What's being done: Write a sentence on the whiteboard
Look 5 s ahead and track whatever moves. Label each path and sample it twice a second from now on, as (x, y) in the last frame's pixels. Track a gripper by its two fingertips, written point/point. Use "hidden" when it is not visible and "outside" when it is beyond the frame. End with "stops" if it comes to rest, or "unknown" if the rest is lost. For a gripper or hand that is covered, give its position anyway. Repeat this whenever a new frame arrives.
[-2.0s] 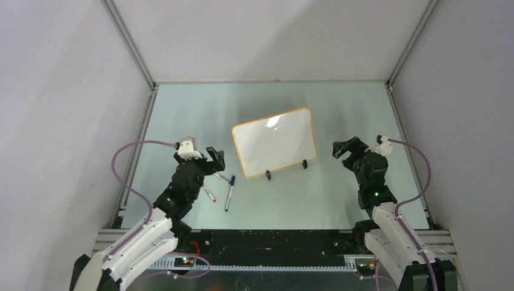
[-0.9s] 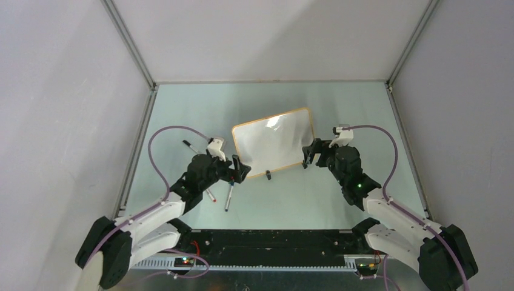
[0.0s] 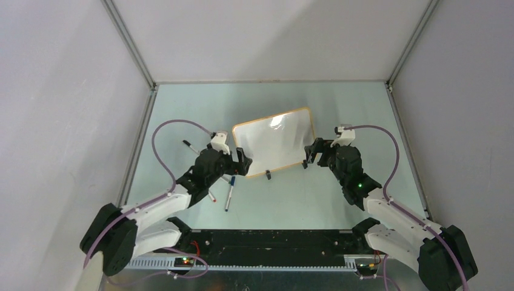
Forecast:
robot's left gripper: (232, 156)/(251, 160) (245, 161)/(263, 167) (247, 158)/(265, 165) (235, 156)/(254, 160) (235, 162)/(252, 162) (242, 167)/(258, 169) (247, 164)/(263, 166) (247, 164)/(263, 166) (246, 165)/(262, 167) (252, 164)/(268, 166) (256, 163)/(272, 165)
robot's right gripper: (306, 147)/(325, 147) (306, 147)/(326, 147) (306, 148)/(325, 147) (291, 164)/(306, 161) (280, 181)/(292, 176) (272, 178)/(280, 175) (271, 176)/(279, 173) (274, 176)/(280, 175) (274, 176)/(276, 175) stops

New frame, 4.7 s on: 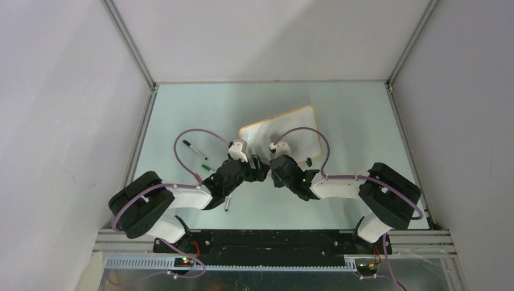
yellow-framed whiteboard: (280, 141) (280, 141) (280, 141) (278, 140) (274, 136) (273, 130) stops
robot's left gripper: (254, 164)/(270, 166) (256, 163)/(272, 165) (249, 164)/(265, 165) (236, 168)/(253, 168) (228, 169)/(245, 167) (226, 170)/(243, 168) (225, 171)/(243, 168) (223, 168)/(241, 165) (213, 166)/(231, 161) (207, 168)/(224, 161) (207, 170)/(225, 164)
robot's right gripper: (273, 176)/(275, 175) (272, 176)/(275, 175) (271, 176)/(273, 175) (268, 174)/(270, 173) (262, 170)/(264, 169) (262, 161)/(264, 161) (263, 168)/(275, 163) (270, 160)/(290, 153) (277, 153)/(297, 149) (279, 152)/(299, 148) (275, 155)/(294, 149)

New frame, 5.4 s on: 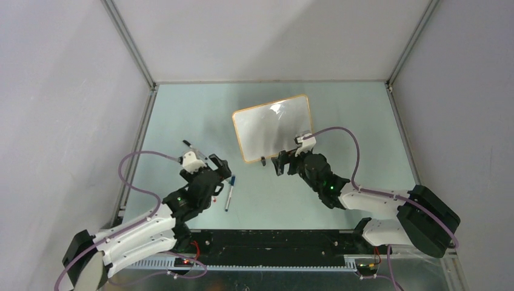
green marker: (218, 175) (218, 175) (218, 175) (219, 175) (220, 182) (232, 175) (247, 162) (256, 161) (256, 159) (260, 156) (258, 167)
green marker cap: hidden hidden hidden hidden hidden (224, 164) (242, 153) (250, 150) (248, 150) (250, 149) (247, 162)
robot's left gripper: (205, 171)/(224, 161) (198, 176)/(210, 166) (200, 168)/(211, 159) (207, 167)/(208, 166) (209, 173)/(209, 173) (216, 160)/(216, 160) (242, 153)/(242, 153) (252, 151)/(252, 151) (249, 149)/(249, 149) (245, 148)/(247, 144) (229, 157)/(241, 149)
robot's right gripper: (272, 158)/(291, 151) (273, 157)/(292, 151) (273, 158)/(292, 151) (273, 158)/(292, 152) (261, 170)/(276, 160) (248, 178)/(261, 166) (249, 168)/(262, 161) (252, 166)/(260, 161) (258, 160)/(259, 160) (261, 156)/(262, 155) (260, 168)/(261, 168)

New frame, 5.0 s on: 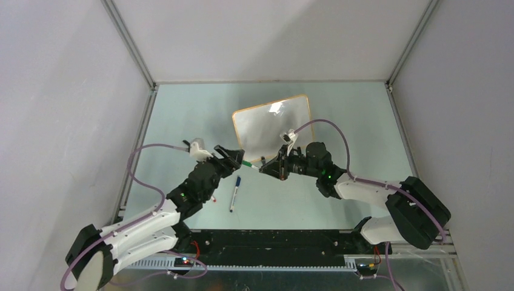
green marker: (258, 168) (261, 170) (263, 170) (264, 170) (266, 169) (270, 170) (269, 168) (267, 166) stops
green marker cap: (247, 164) (249, 165) (251, 166) (252, 167) (254, 168) (258, 168) (256, 166) (253, 164) stops
robot's left gripper: (230, 157)/(242, 150) (238, 161)/(250, 156) (244, 159)/(251, 159) (254, 162)/(256, 164) (255, 163)/(255, 163) (261, 164)/(261, 164) (259, 160)/(259, 160) (253, 158)/(254, 158) stops
robot's right gripper: (260, 168)/(261, 168) (262, 169)/(262, 169) (264, 171)/(264, 171) (266, 170)/(267, 169) (266, 172)/(268, 164) (267, 169)/(270, 161) (270, 162)/(271, 156) (273, 162)/(273, 158) (269, 164)/(269, 162) (267, 166)/(267, 163) (266, 167)/(266, 164)

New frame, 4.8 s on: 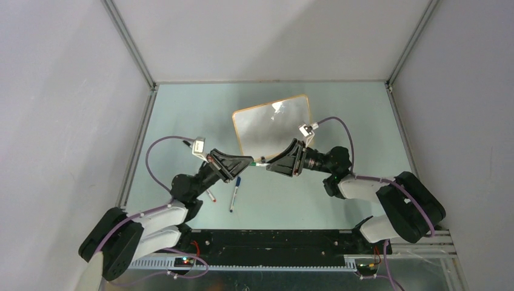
green marker: (264, 165) (265, 165) (266, 165) (268, 165) (271, 160) (283, 154) (298, 148) (309, 145) (307, 147) (306, 147) (308, 137)
green marker cap: (251, 164) (252, 164) (253, 165) (252, 165) (235, 158) hidden hidden hidden (231, 165) (234, 168) (234, 168)
robot's left gripper: (252, 158)/(252, 158) (254, 158)/(254, 159) (255, 158)/(255, 158) (255, 160)/(255, 160) (235, 153)/(236, 154) (218, 158)/(219, 157) (213, 160)/(213, 160) (210, 162)/(214, 159) (213, 160)/(218, 156) (210, 146)/(218, 141) (187, 106)/(202, 93)
robot's right gripper: (266, 166)/(266, 163) (265, 168)/(265, 165) (264, 167)/(264, 166) (266, 167)/(266, 166) (273, 159)/(272, 159) (281, 148)/(281, 148) (300, 146)/(302, 146) (309, 146)/(310, 146) (307, 147)/(308, 147) (307, 146)/(308, 146) (311, 142)/(312, 143)

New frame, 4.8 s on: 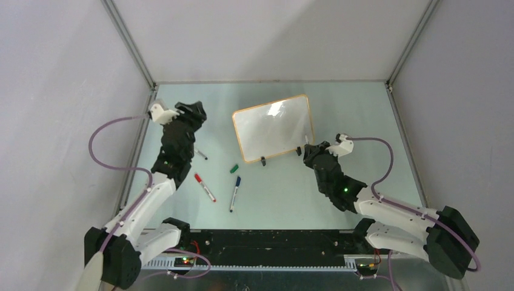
green marker: (308, 147) (307, 113) (305, 78) (305, 67) (297, 91) (286, 109) (281, 108) (276, 107) (271, 110) (269, 115) (266, 115)
robot's left gripper: (190, 111)/(199, 103) (197, 115)/(213, 105) (202, 115)/(219, 109) (206, 101)/(221, 96) (216, 113)/(230, 109) (215, 125)/(230, 123) (216, 119)/(230, 118) (219, 120)/(232, 119) (220, 118)/(233, 118) (221, 120)/(234, 119) (227, 118)/(238, 119)
robot's right gripper: (308, 145)/(309, 146) (306, 124)/(307, 124) (291, 73)/(293, 73) (305, 69)/(307, 69) (296, 91)/(297, 91) (280, 109)/(281, 109) (277, 106)/(278, 106) (273, 106)/(274, 106) (275, 110)/(276, 109) (264, 117)/(265, 116) (264, 114)/(265, 113)

